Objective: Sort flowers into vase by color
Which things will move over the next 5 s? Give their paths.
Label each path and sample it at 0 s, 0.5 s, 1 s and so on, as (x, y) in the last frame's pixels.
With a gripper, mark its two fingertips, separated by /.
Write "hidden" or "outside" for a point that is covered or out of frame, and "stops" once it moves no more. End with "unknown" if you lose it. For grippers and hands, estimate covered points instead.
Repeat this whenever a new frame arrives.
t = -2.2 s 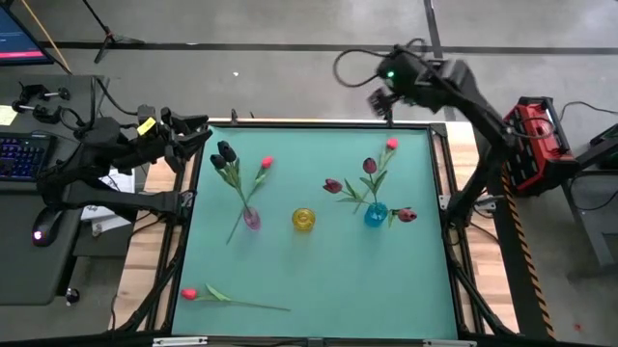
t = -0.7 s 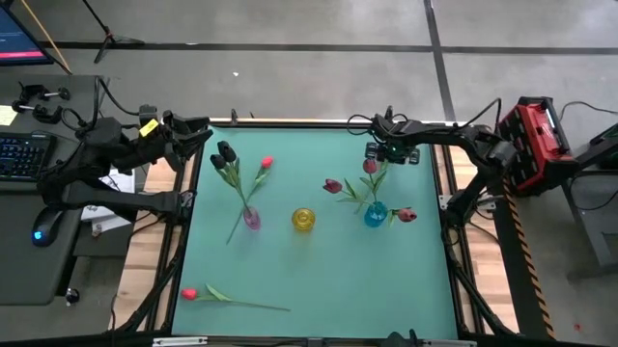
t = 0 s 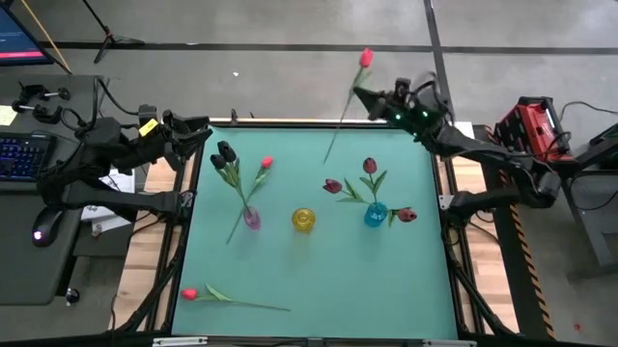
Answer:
red tulip: (353, 93) (328, 125) (304, 155) (295, 164) (293, 162) (292, 165) (291, 169) (289, 180) (283, 181) stops
robot's left gripper: (210, 119)/(213, 131) (210, 118)/(213, 128) (211, 119)/(214, 129) (211, 119)/(214, 129) (211, 119)/(215, 129) (211, 119)/(215, 129) (211, 119)/(215, 129) (211, 118)/(215, 129) (211, 117)/(213, 126) (256, 195)/(251, 206) (213, 280)/(220, 291)
robot's right gripper: (353, 91)/(353, 91) (332, 133)/(332, 133) (305, 153)/(305, 153) (294, 165)/(294, 165) (291, 162)/(291, 162) (291, 166)/(291, 166) (291, 164)/(291, 164) (285, 173)/(291, 164) (289, 166)/(302, 147) (306, 141)/(320, 123) (308, 142)/(323, 124)

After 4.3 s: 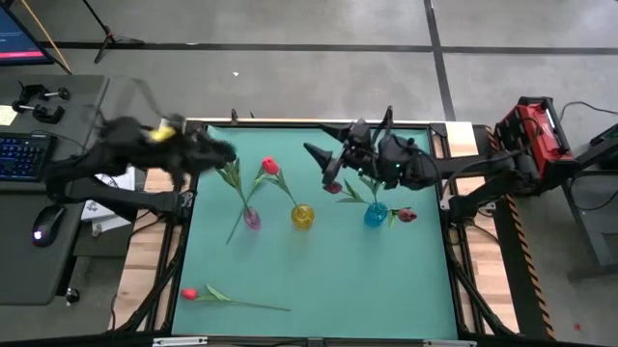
red tulip: (224, 299) (224, 299) (224, 299) (224, 299) (224, 299) (224, 299) (224, 299) (224, 299) (224, 298) (232, 289) (249, 275)
robot's left gripper: (234, 146)/(228, 157) (234, 261)/(233, 273) (219, 300)/(234, 300) (247, 317)/(261, 314) (224, 289)/(238, 291) (226, 285)/(240, 290) (218, 321)/(227, 334) (207, 318)/(208, 319) (199, 304)/(199, 304) (210, 280)/(210, 280) (239, 256)/(239, 256)

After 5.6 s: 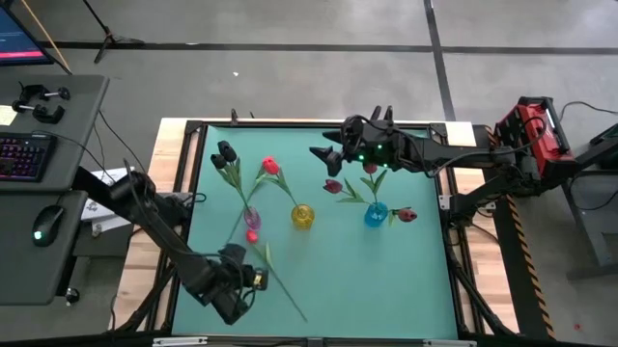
red tulip: (270, 268) (270, 268) (270, 268) (270, 267) (268, 239) (274, 192) (305, 175) (314, 175) (316, 176) (319, 180) (320, 181)
robot's left gripper: (254, 270)/(254, 270) (263, 258)/(275, 256) (262, 258)/(277, 255) (260, 262)/(273, 261) (263, 252)/(263, 252) (272, 199)/(272, 199) (309, 173)/(309, 173) (312, 170)/(312, 170) (318, 177)/(318, 177) (317, 179)/(323, 186) (296, 167)/(306, 182)
robot's right gripper: (310, 148)/(321, 135) (313, 155)/(324, 141) (313, 157)/(324, 142) (314, 158)/(325, 142) (314, 157)/(325, 142) (314, 140)/(322, 125) (322, 127)/(329, 112) (328, 125)/(334, 108) stops

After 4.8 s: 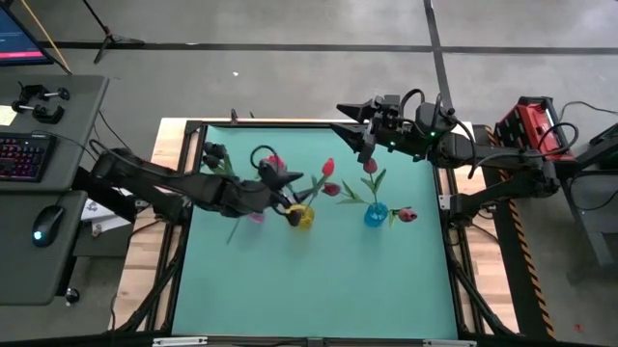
red tulip: (254, 190) (254, 190) (254, 190) (254, 190) (254, 190) (254, 190) (257, 178) (266, 142) (266, 88) (267, 76) (282, 135)
robot's left gripper: (304, 174)/(314, 188) (263, 116)/(276, 127) (238, 85)/(253, 85) (240, 130)/(254, 133) (244, 163)/(257, 167) (252, 174)/(265, 179) (257, 176)/(259, 177) (270, 133)/(270, 133) (268, 76)/(268, 76) (263, 50)/(263, 50) (283, 134)/(283, 134)
robot's right gripper: (330, 124)/(336, 108) (330, 124)/(336, 107) (329, 125)/(336, 108) (327, 133)/(333, 118) (327, 135)/(332, 120) stops

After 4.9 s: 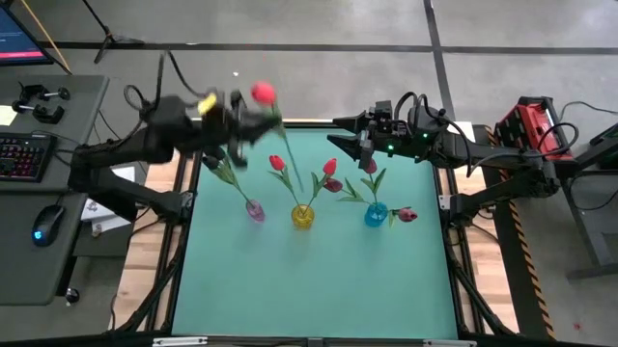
red tulip: (278, 124) (299, 178) (298, 179) (297, 181) (295, 183) (291, 180) (294, 189) (292, 192) (289, 186) stops
robot's left gripper: (279, 110)/(279, 110) (305, 175)/(305, 175) (300, 169)/(300, 169) (300, 172)/(300, 173) (298, 167)/(304, 180) (289, 162)/(296, 179) (294, 179)/(301, 196) (287, 194)/(292, 211) (264, 187)/(267, 205) (238, 181)/(239, 181) (233, 179)/(233, 179)
robot's right gripper: (327, 137)/(332, 122) (327, 137)/(332, 123) (327, 138)/(332, 124) (327, 138)/(332, 124) (327, 138)/(332, 123) (332, 135)/(337, 119) (332, 135)/(337, 119) (332, 135)/(337, 119) (334, 134)/(339, 117) (348, 138)/(348, 137) (393, 163)/(393, 163)

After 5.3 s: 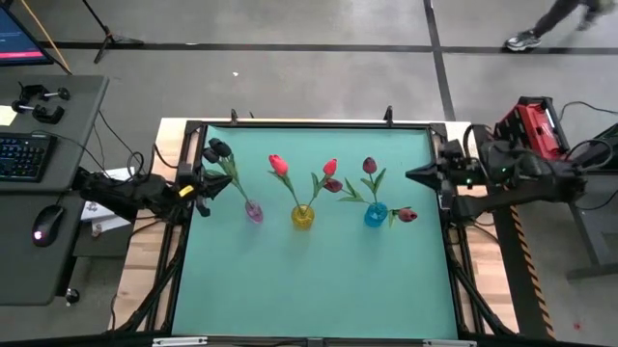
robot's left gripper: (232, 178)/(232, 178) (232, 178)/(232, 178) (233, 179)/(233, 179) (233, 179)/(233, 179) (233, 179)/(233, 179) (236, 190)/(236, 190) stops
robot's right gripper: (404, 173)/(404, 173) (414, 184)/(414, 184) (396, 202)/(396, 202) (387, 211)/(387, 210) stops

